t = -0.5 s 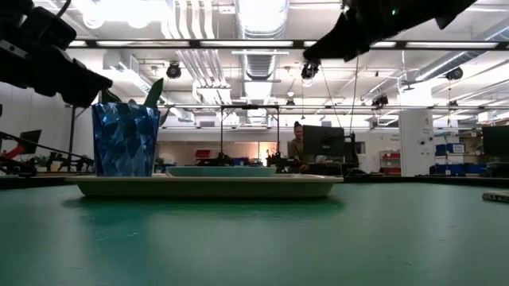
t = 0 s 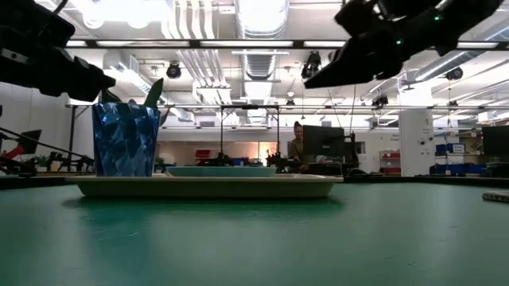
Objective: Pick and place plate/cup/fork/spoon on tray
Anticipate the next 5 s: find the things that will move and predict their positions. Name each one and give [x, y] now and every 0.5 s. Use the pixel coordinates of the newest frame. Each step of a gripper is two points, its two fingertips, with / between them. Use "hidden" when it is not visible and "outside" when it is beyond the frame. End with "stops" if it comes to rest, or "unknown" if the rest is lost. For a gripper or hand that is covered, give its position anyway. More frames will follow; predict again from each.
robot's left gripper: [111, 86]/[111, 86] [112, 92]/[112, 92] [112, 102]/[112, 102] [113, 105]/[113, 105] [113, 108]/[113, 108] stops
robot's right gripper: [293, 82]/[292, 83] [346, 70]/[344, 71] [387, 58]/[385, 59] [386, 68]/[385, 68] [383, 74]/[382, 75] stops

